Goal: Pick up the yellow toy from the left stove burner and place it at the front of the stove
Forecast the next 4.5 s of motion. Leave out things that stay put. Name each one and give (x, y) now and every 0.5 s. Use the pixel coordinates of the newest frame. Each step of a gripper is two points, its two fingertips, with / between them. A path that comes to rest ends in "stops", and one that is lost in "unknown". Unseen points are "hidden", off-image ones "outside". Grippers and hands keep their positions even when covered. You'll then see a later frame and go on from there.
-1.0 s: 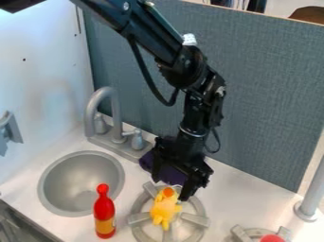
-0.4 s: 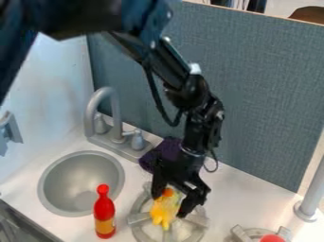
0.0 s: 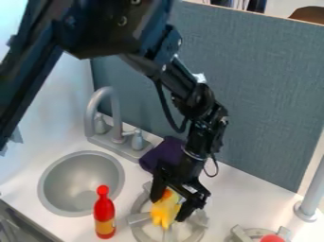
yellow plush duck: (166, 207) (162, 208) (157, 210) (158, 211) hidden hidden hidden hidden hidden hidden
black robot gripper: (154, 201)/(179, 220) (150, 203)/(171, 220) (149, 207)/(163, 218) (159, 214)/(166, 219) (183, 240)/(191, 240) (171, 240)/(181, 240) (161, 238)/(175, 240) (167, 215)/(193, 233) (206, 218)/(240, 236) (242, 228)/(281, 240)

